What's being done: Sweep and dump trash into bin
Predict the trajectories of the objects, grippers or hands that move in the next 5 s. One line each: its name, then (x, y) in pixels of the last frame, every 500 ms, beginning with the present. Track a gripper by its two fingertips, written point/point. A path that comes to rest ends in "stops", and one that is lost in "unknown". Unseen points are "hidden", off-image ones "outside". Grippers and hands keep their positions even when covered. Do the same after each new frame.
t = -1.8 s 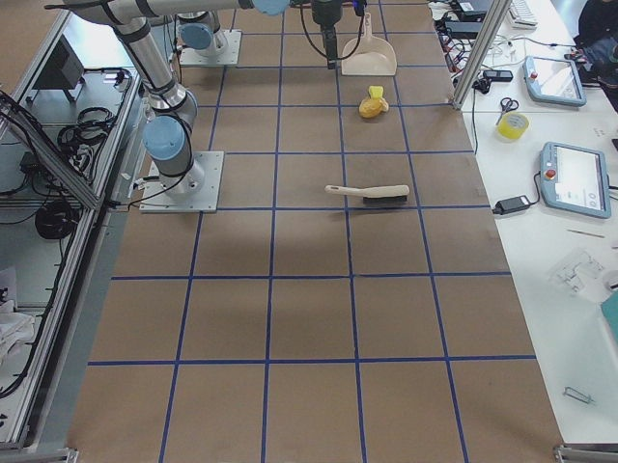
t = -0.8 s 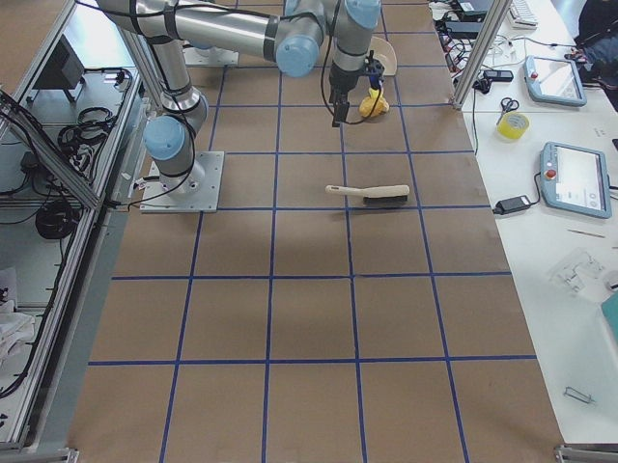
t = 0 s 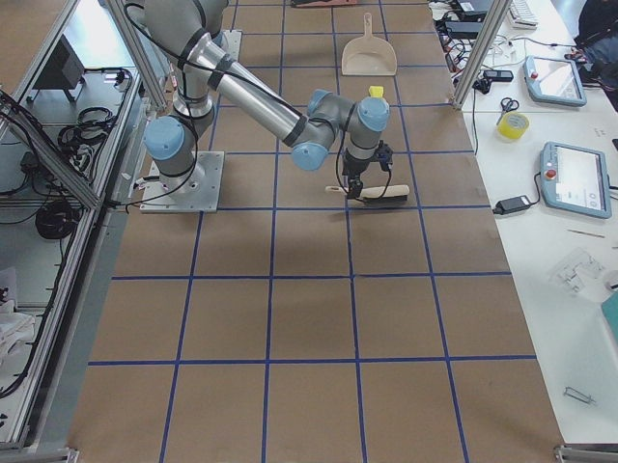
beige hand brush with black bristles: (373, 193) (373, 192) (374, 191) (377, 186) (378, 157) (377, 128) (371, 121) (365, 114) (359, 107) (361, 101) (363, 94)
yellow sponge piece: (376, 93) (376, 93) (376, 93) (376, 93) (376, 93) (376, 93) (377, 92) (378, 91) (380, 90) (382, 86) (384, 81)
yellow-orange toy potato: (369, 109) (369, 109) (369, 109) (369, 109) (369, 109) (369, 109) (369, 106) (369, 103) (369, 100) (370, 94) (371, 88)
small toy croissant: hidden hidden (381, 104) (381, 104) (381, 104) (381, 104) (381, 104) (381, 103) (380, 102) (380, 96) (380, 89)
robot's left gripper: outside/(348, 2) (376, 7)/(357, 6) (376, 18)/(357, 16) (377, 22)/(358, 21) (376, 25)/(358, 24) (372, 28)/(361, 27) stops
robot's right gripper: (345, 177)/(349, 199) (339, 185)/(343, 205) (340, 190)/(342, 202) (344, 186)/(345, 192) (346, 153)/(347, 158) (346, 126)/(347, 130) (344, 113)/(344, 116) (335, 107)/(334, 111) (331, 101)/(330, 105) (333, 95)/(332, 98) (335, 88)/(334, 92)

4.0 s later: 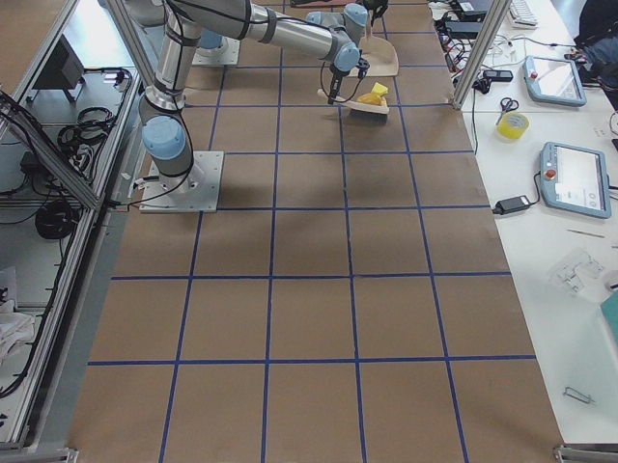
beige hand brush with black bristles: (359, 107) (361, 100) (363, 94) (365, 87) (364, 82) (364, 75) (361, 67) (358, 62) (354, 58) (353, 60) (368, 100)
beige dustpan: (371, 54) (371, 54) (372, 54) (372, 54) (372, 54) (372, 54) (371, 54) (371, 54) (372, 53) (372, 49) (374, 27)
yellow sponge piece: (380, 90) (382, 86) (384, 81) (387, 77) (389, 74) (391, 70) (389, 62) (390, 60) (390, 59) (390, 53) (391, 30)
yellow-orange toy potato: (369, 100) (370, 94) (371, 88) (372, 82) (372, 76) (372, 67) (369, 53) (367, 51) (365, 50) (364, 48) hidden
small toy croissant: (380, 102) (380, 96) (380, 89) (381, 82) (381, 76) (381, 69) (379, 61) (379, 61) (379, 61) (380, 57) (381, 35)
robot's left gripper: (371, 28)/(364, 28) (371, 28)/(364, 28) (371, 28)/(364, 28) (371, 28)/(364, 28) (371, 28)/(364, 28) (371, 28)/(364, 28) (370, 29)/(364, 28) (370, 28)/(363, 28) (368, 29)/(362, 28) (369, 27)/(362, 27) (363, 13)/(356, 13)
robot's right gripper: (331, 101)/(330, 105) (333, 95)/(332, 98) (335, 88)/(334, 92) (338, 86)/(338, 90) (339, 81)/(339, 85) (336, 75)/(336, 79) (335, 65)/(335, 70) (335, 53)/(335, 57) (327, 43)/(327, 48) (325, 52)/(324, 55) (338, 91)/(337, 96)

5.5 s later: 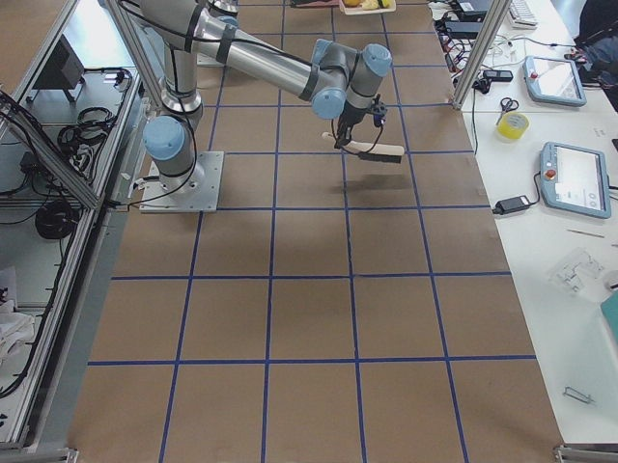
beige hand brush with black bristles: (370, 150) (373, 174) (376, 198) (374, 197) (372, 196) (371, 196) stops
robot's right gripper: (337, 143)/(337, 149) (335, 182)/(335, 188) (342, 196)/(343, 202) (340, 192)/(341, 199) (339, 193)/(339, 199) (339, 190)/(340, 202) (341, 186)/(342, 201) (347, 145)/(349, 166) (345, 101)/(347, 124) (334, 57)/(337, 77) (330, 55)/(333, 75)

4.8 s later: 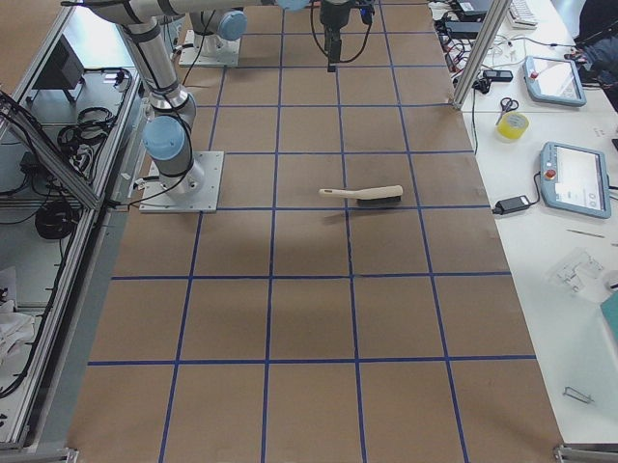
robot's left gripper: outside outside outside outside outside outside outside outside outside (375, 10)/(368, 10) (377, 21)/(369, 20)
robot's right gripper: (329, 52)/(331, 72) (333, 58)/(336, 77) (330, 65)/(333, 84) (332, 66)/(334, 85) (332, 65)/(335, 84) (339, 64)/(341, 83) stops

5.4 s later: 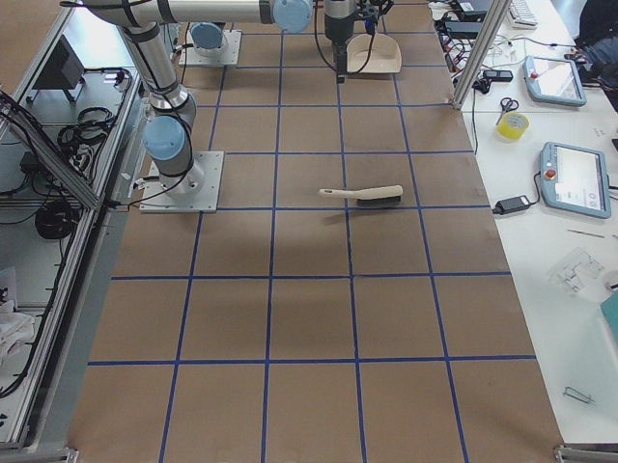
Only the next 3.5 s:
robot's left gripper: (376, 25)/(369, 24) (373, 30)/(366, 29) (378, 28)/(365, 27) (379, 18)/(362, 18) (370, 5)/(353, 7) outside outside outside

